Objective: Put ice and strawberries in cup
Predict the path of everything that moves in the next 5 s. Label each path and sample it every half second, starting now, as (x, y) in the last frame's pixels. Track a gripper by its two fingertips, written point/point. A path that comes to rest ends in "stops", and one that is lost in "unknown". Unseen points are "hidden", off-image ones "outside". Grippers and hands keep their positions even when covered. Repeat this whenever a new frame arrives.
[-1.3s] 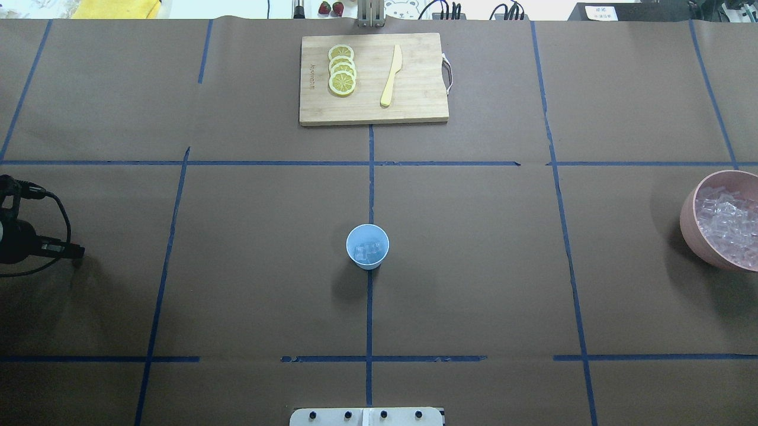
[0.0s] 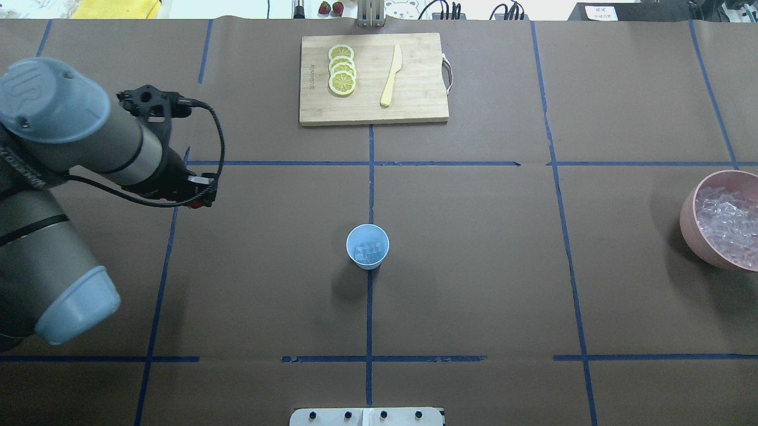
red strawberry: (195, 204) (255, 222) (315, 240) (363, 254) stops
robot's left gripper: (195, 202)/(214, 203) (310, 220)/(330, 218) (346, 235)/(365, 233) (338, 238)/(377, 232) (309, 231)/(360, 231) (195, 178)/(244, 191) (28, 127)/(74, 148) outside outside outside outside

